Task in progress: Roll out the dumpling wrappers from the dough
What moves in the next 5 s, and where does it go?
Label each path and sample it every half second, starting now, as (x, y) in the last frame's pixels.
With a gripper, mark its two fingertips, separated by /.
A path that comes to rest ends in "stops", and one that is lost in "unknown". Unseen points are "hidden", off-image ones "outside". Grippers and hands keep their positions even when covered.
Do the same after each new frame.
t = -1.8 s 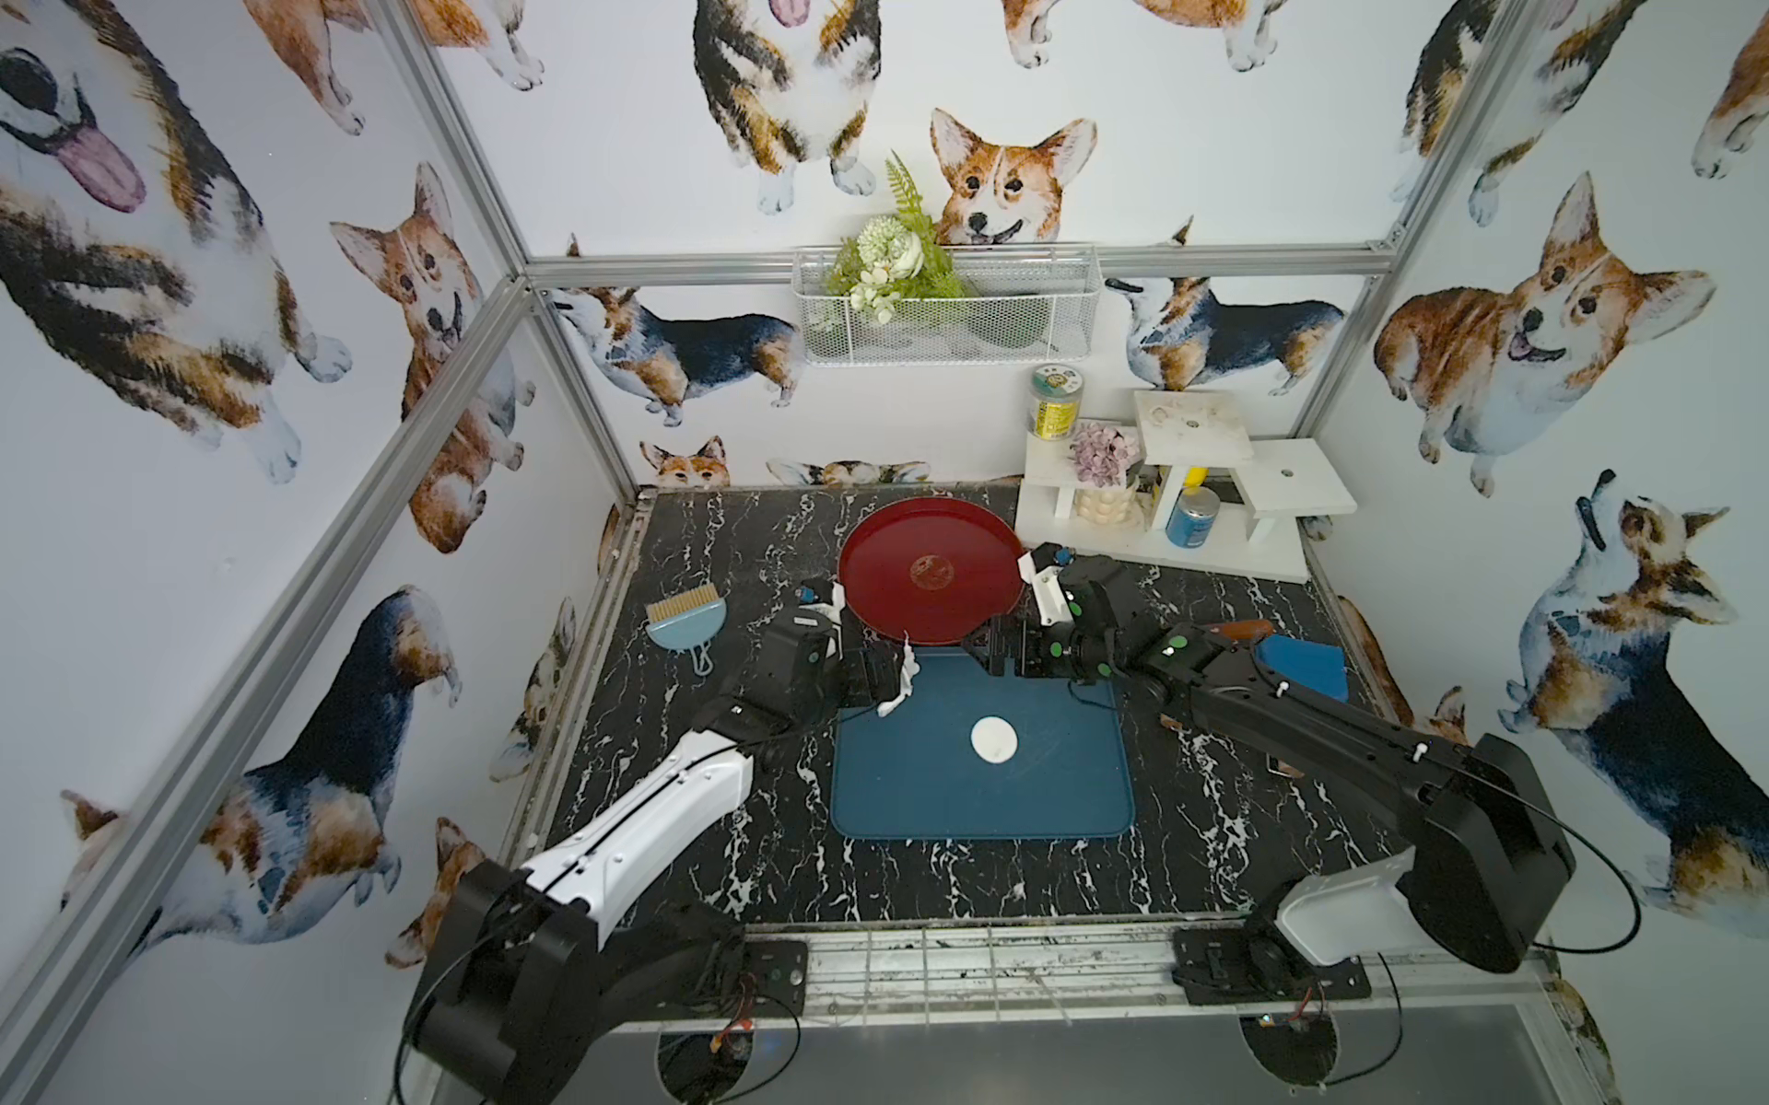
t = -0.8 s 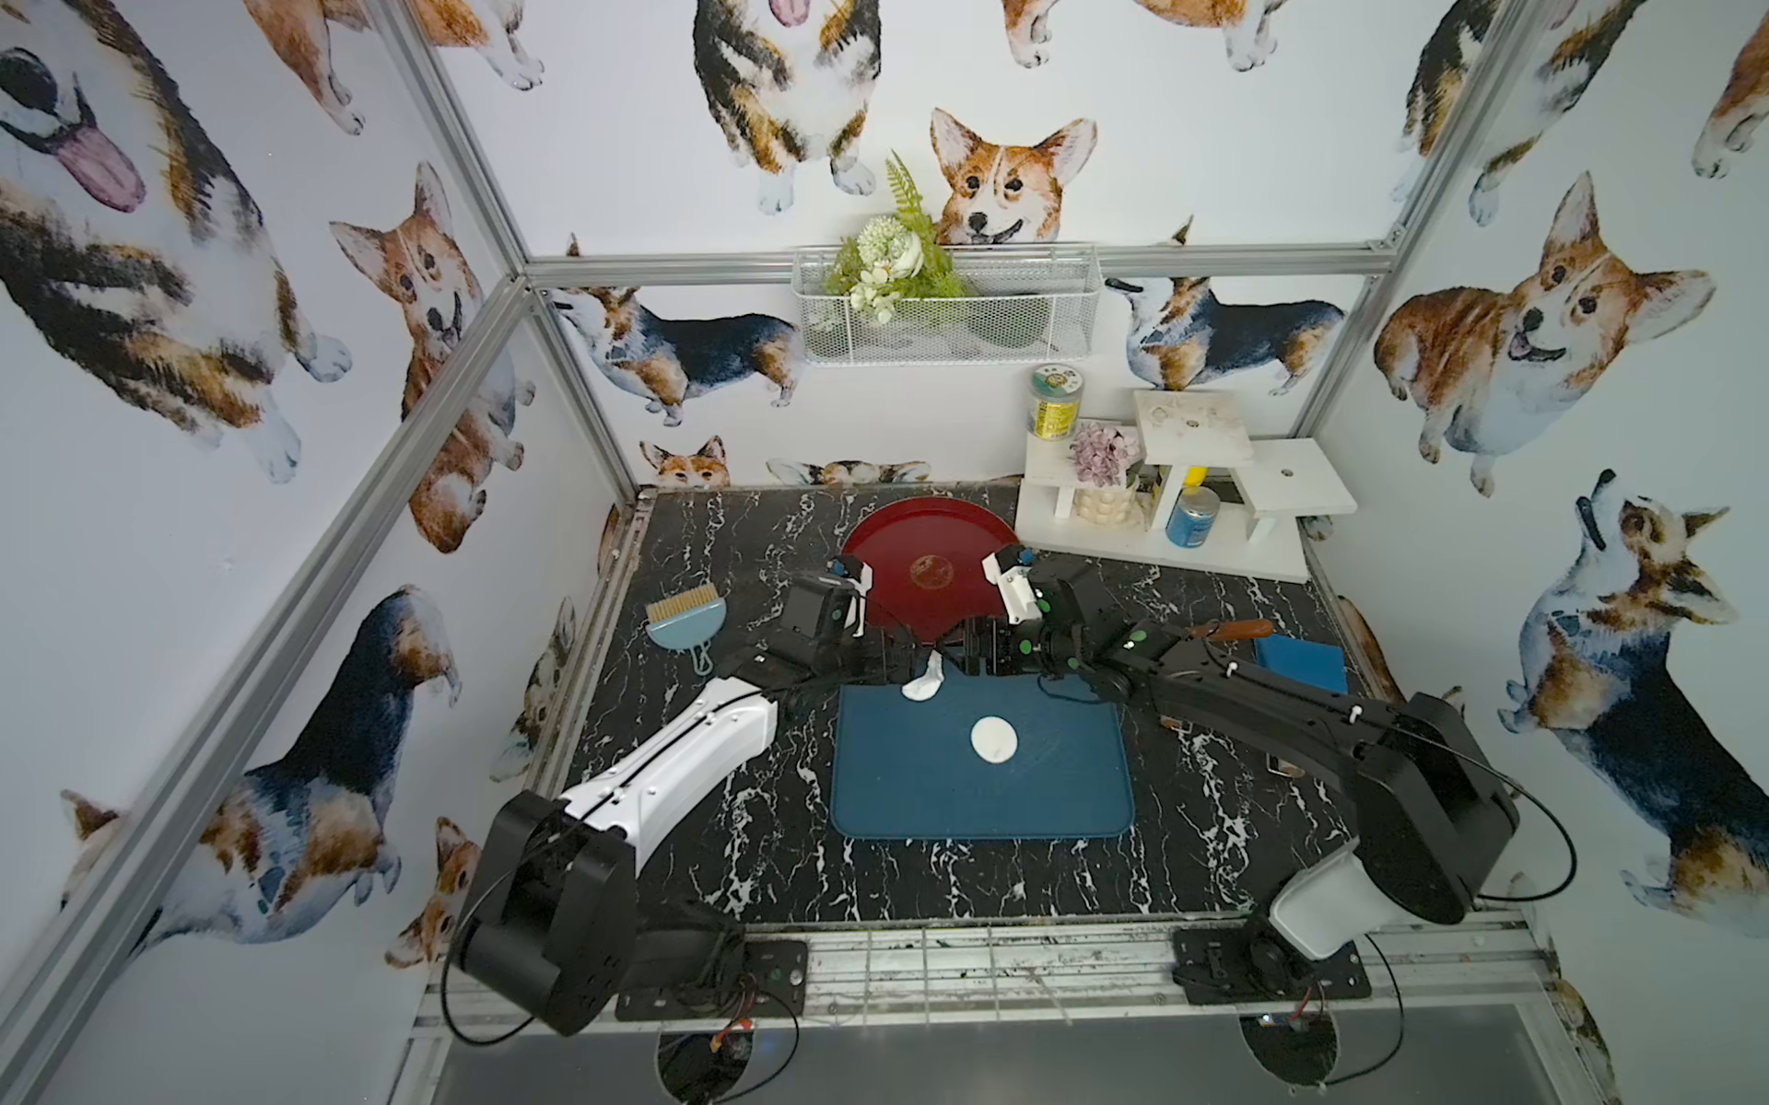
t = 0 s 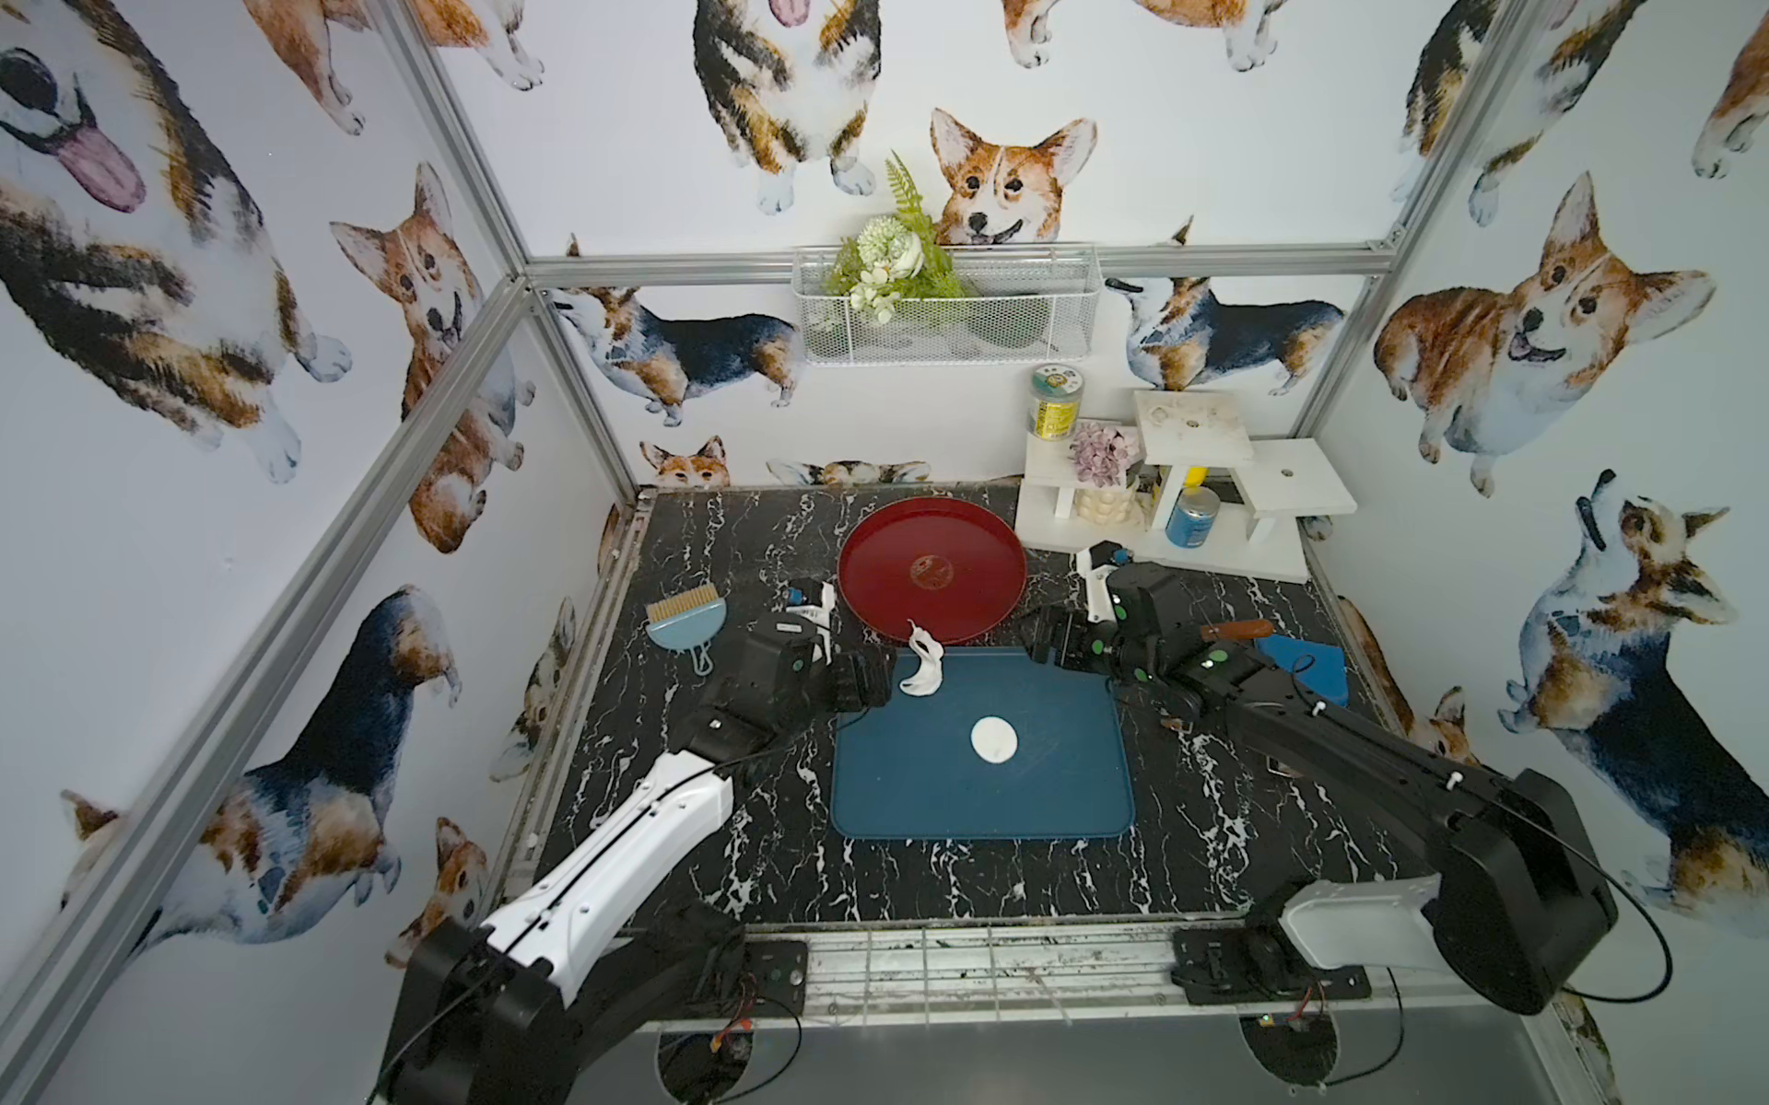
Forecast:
metal spatula with wooden handle: (1150, 635) (1150, 635) (1150, 635) (1150, 635) (1150, 632) (1150, 626) (1164, 599) (1129, 624) (1108, 662) (1095, 698) (1070, 715)
left gripper: (898, 655)/(890, 693) (892, 665)/(884, 707) (892, 670)/(883, 716) (894, 670)/(888, 715) (895, 667)/(890, 711) (895, 664)/(890, 708) (885, 669)/(880, 714) (877, 698)/(874, 735) (883, 716)/(881, 747) (892, 732)/(889, 756) (895, 739)/(893, 761)
right gripper: (1014, 622)/(1025, 652) (1145, 624)/(1156, 652) (1208, 619)/(1219, 649) (1211, 616)/(1221, 646) (1211, 613)/(1218, 638) (1215, 609)/(1221, 624) (1231, 587)/(1236, 600) (1200, 600)/(1206, 614) (1178, 630)/(1185, 644) (1162, 661)/(1170, 675) (1138, 675)/(1146, 689)

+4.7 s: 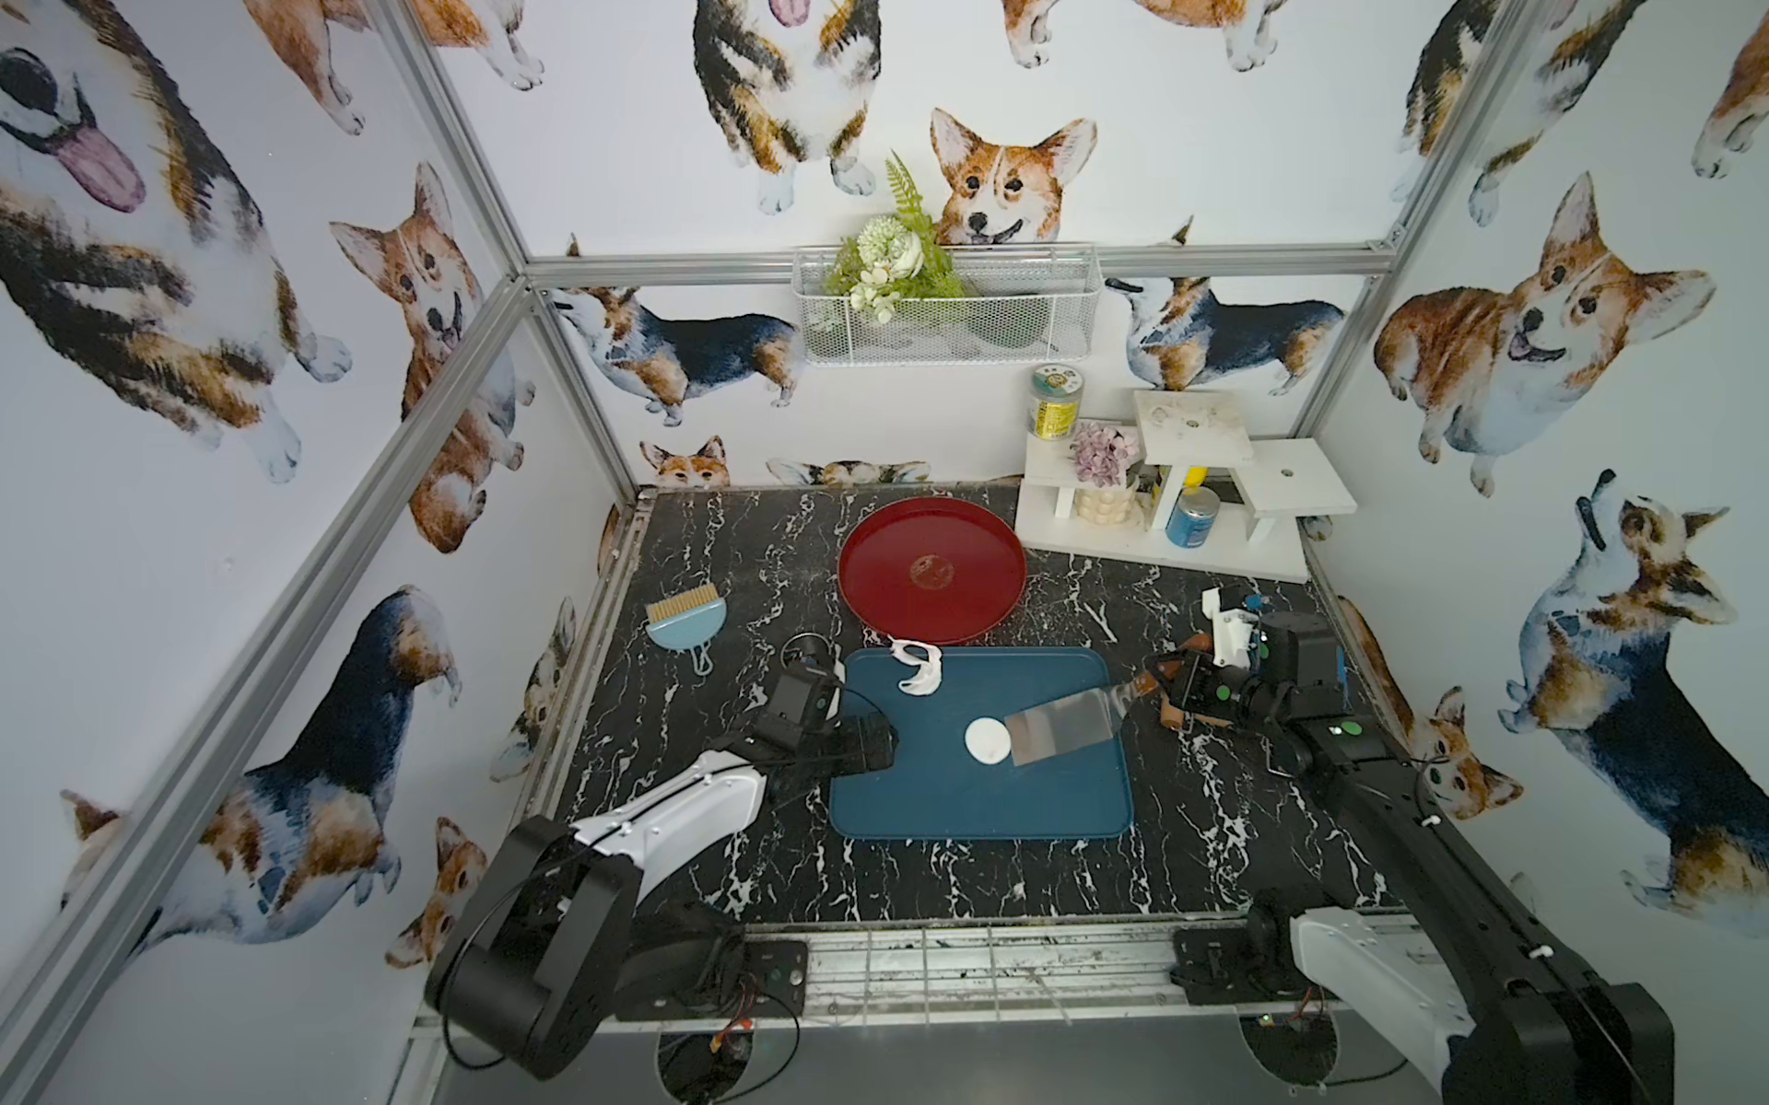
round white dumpling wrapper: (987, 740) (953, 742) (927, 743) (906, 745) (890, 748) (885, 745) (882, 740) stops
metal spatula with wooden handle: (1089, 713) (1057, 717) (1030, 720) (1008, 725) (981, 727) (972, 723) stops
right gripper: (1155, 674)/(1164, 688) (1126, 676)/(1134, 690) (1097, 681)/(1106, 695) (1074, 687)/(1082, 701) (1048, 692)/(1056, 706) (1036, 690)/(1044, 704) stops

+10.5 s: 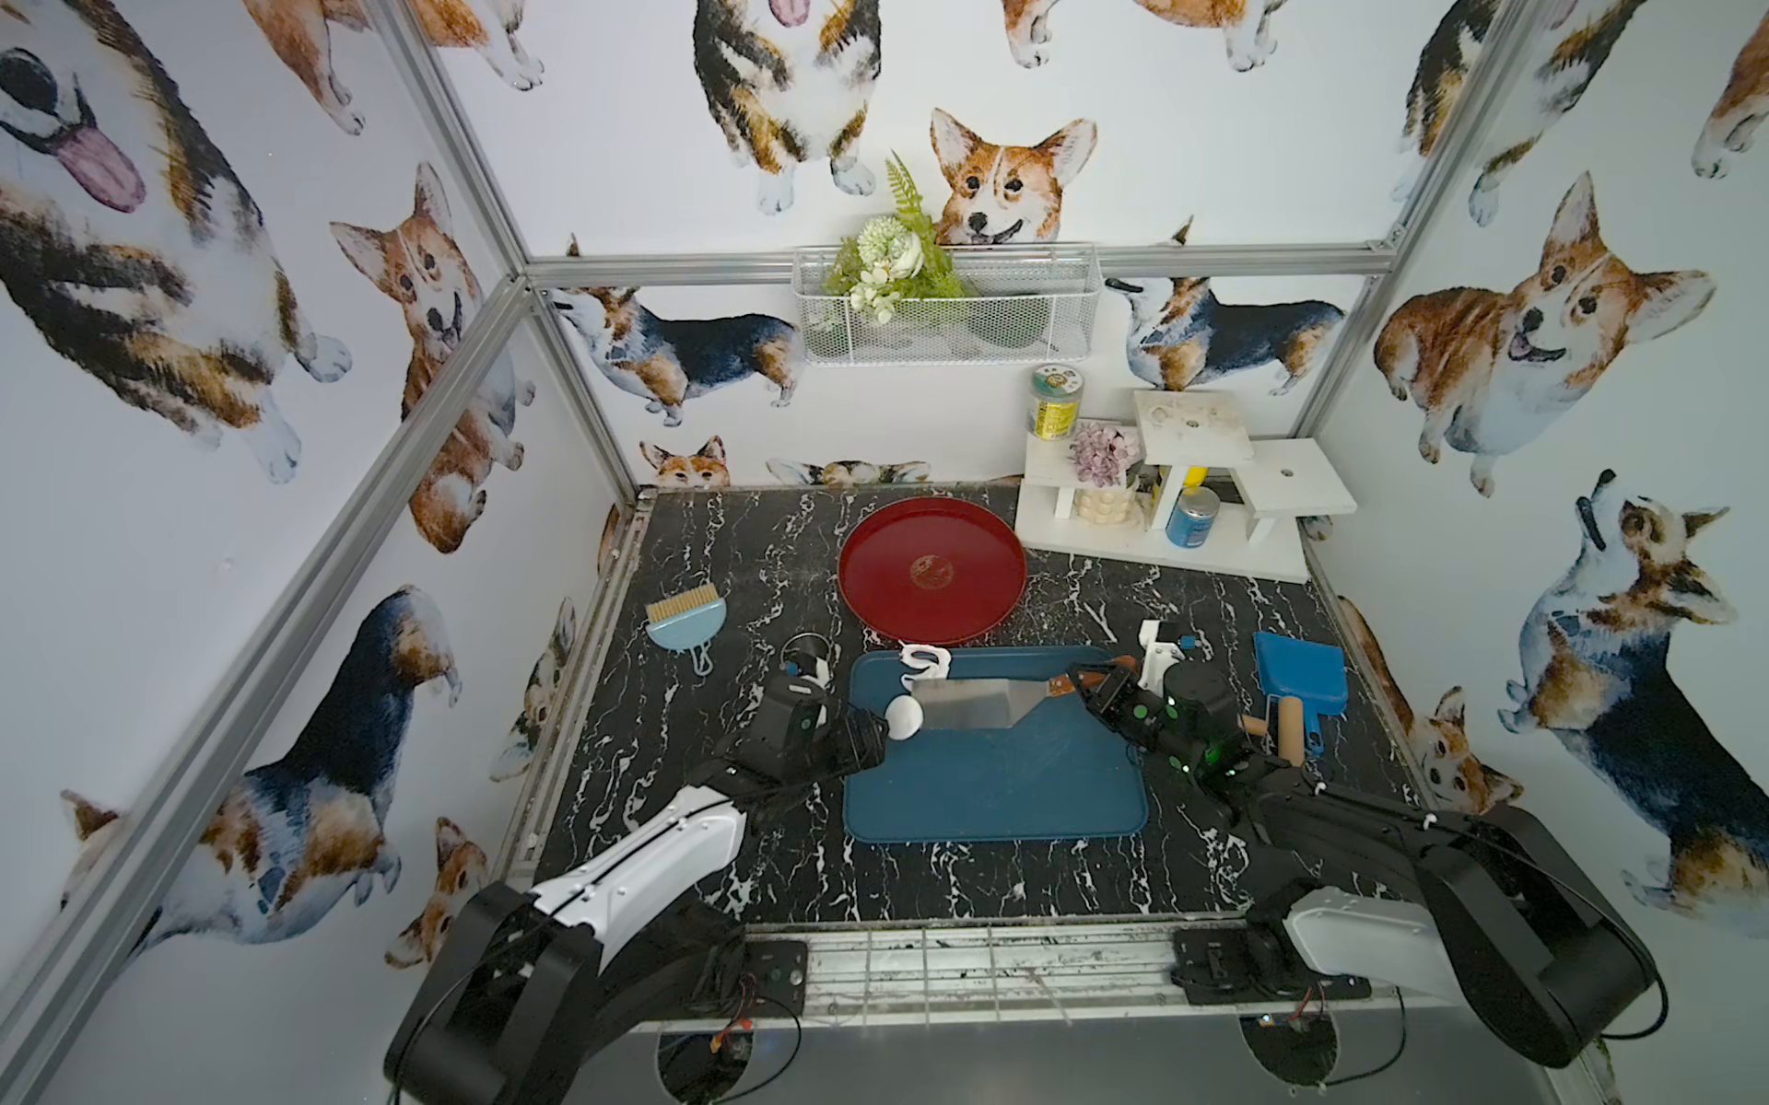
metal spatula with wooden handle: (1006, 699) (1016, 700) (1025, 702) (1003, 707) (970, 715) (959, 713) (957, 714) (955, 715) (954, 715) (967, 706) (975, 702)
right gripper: (1072, 674)/(1081, 691) (1084, 674)/(1092, 691) (1095, 674)/(1103, 691) (1067, 677)/(1075, 693) (1031, 680)/(1039, 693) (1023, 677)/(1031, 693) (1020, 680)/(1028, 695) (1017, 682)/(1025, 697) (1014, 685)/(1023, 699) (1031, 678)/(1039, 694) (1038, 677)/(1046, 693)

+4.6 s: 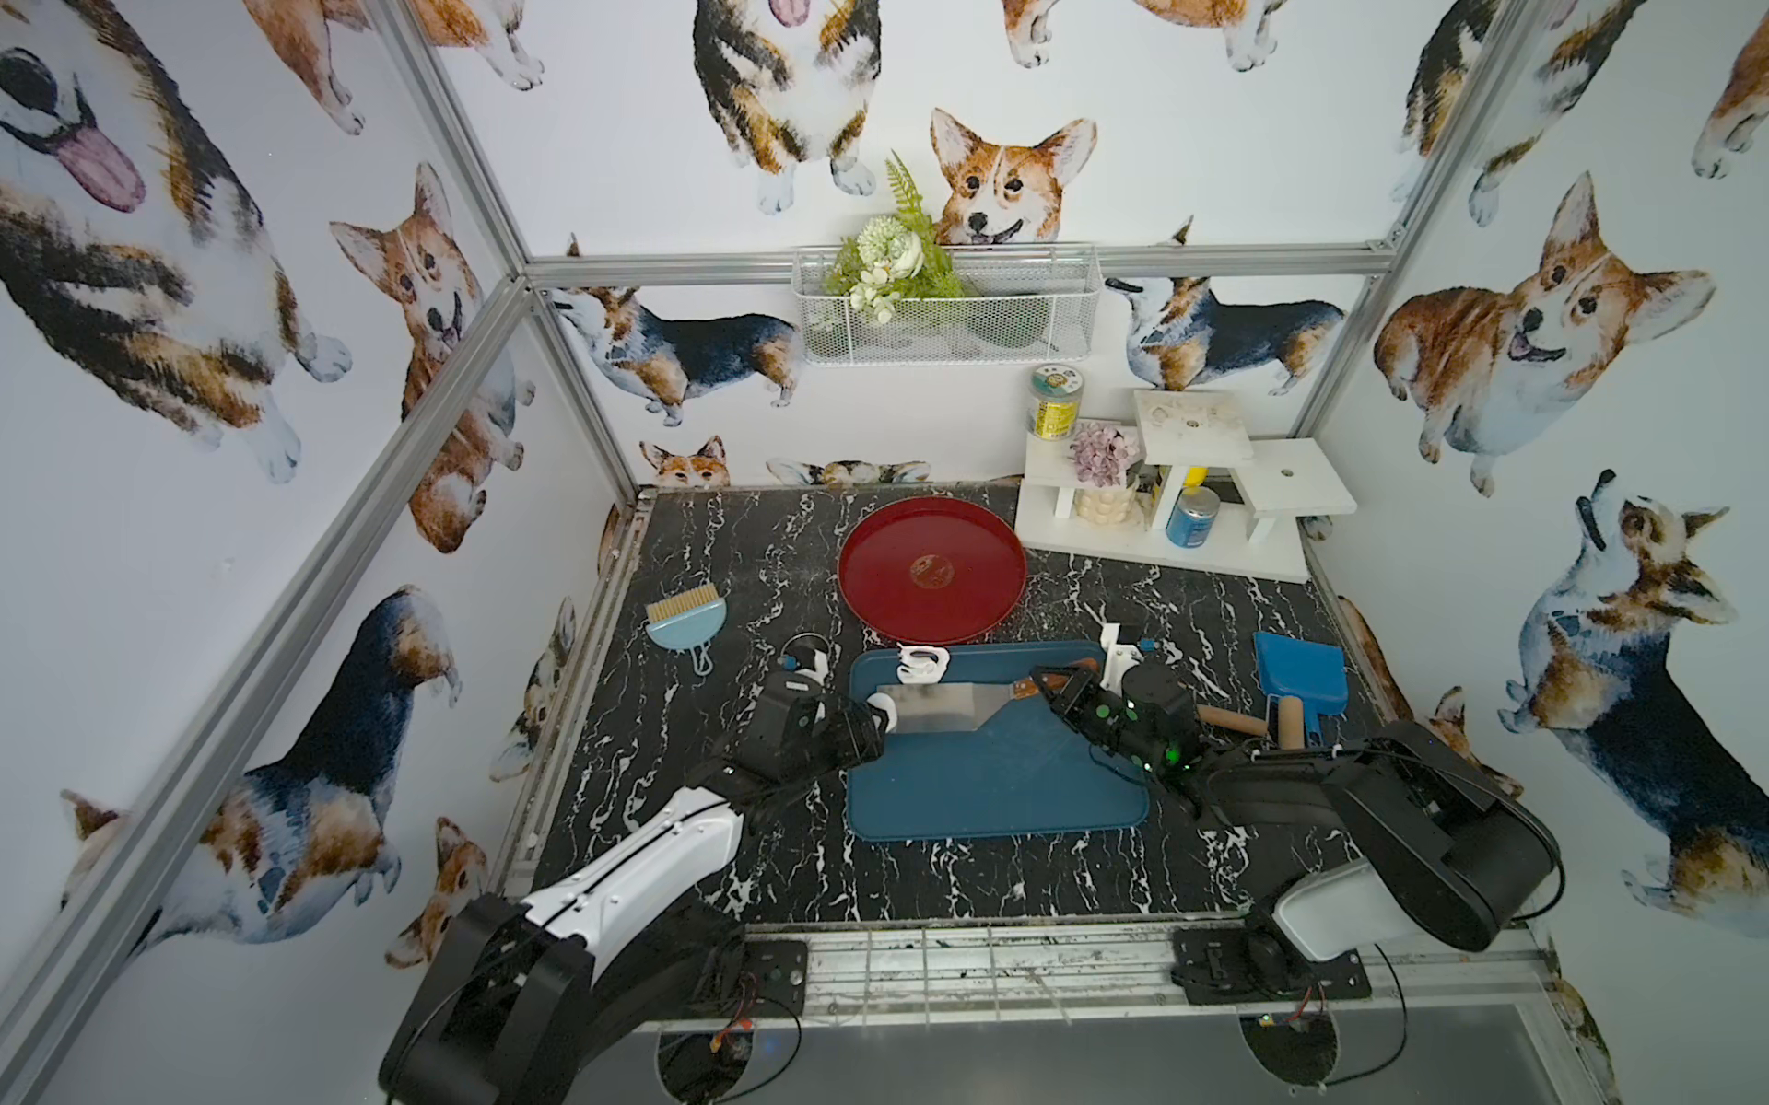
round white dumpling wrapper: (876, 715) (874, 714) (876, 713) (893, 713) (923, 716) (924, 722) (899, 728) (888, 737) stops
metal spatula with wooden handle: (970, 704) (976, 702) (983, 699) (1001, 698) (1029, 702) (1027, 703) (999, 708) (983, 718) (974, 720) (966, 719) (958, 719)
right gripper: (1034, 677)/(1042, 693) (1040, 677)/(1048, 693) (1049, 676)/(1058, 692) (1069, 676)/(1077, 693) (1095, 676)/(1103, 693) (1090, 669)/(1099, 686) (1058, 668)/(1067, 685) (1040, 676)/(1048, 693) (1032, 681)/(1040, 697) (1024, 683)/(1032, 698) (1016, 686)/(1025, 699)

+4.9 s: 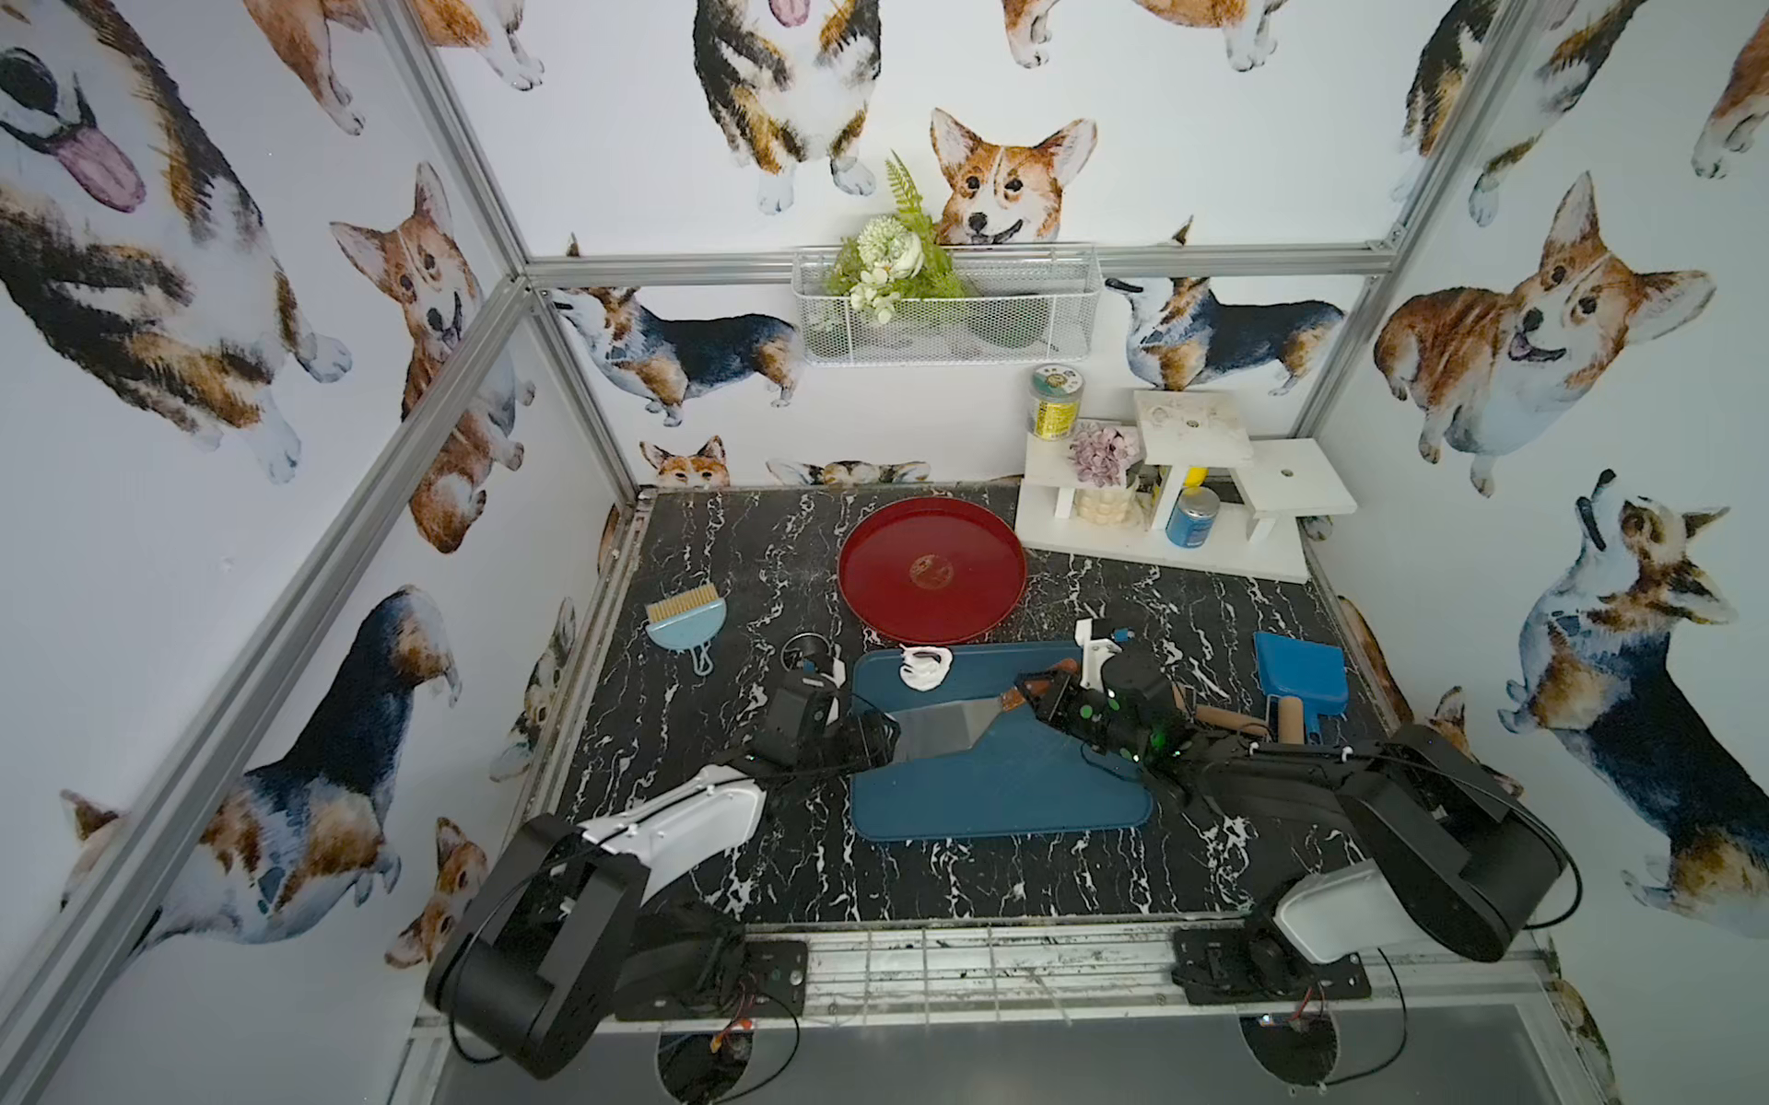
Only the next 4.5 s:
round white dumpling wrapper: (882, 735) (882, 733) (893, 725) (904, 675) (923, 617) (931, 587) stops
metal spatula with wooden handle: (959, 718) (955, 721) (971, 714) (985, 666) (997, 604) (992, 566) (976, 566) (966, 563) stops
left gripper: (898, 727)/(893, 754) (898, 727)/(893, 754) (890, 718)/(886, 745) (876, 704)/(873, 741) (860, 702)/(857, 746) stops
right gripper: (1017, 685)/(1025, 699) (1013, 687)/(1021, 701) (1029, 681)/(1038, 697) (1049, 638)/(1058, 654) (1056, 575)/(1065, 591) (1043, 531)/(1052, 545) (1023, 522)/(1031, 536) (1002, 517)/(1011, 530) stops

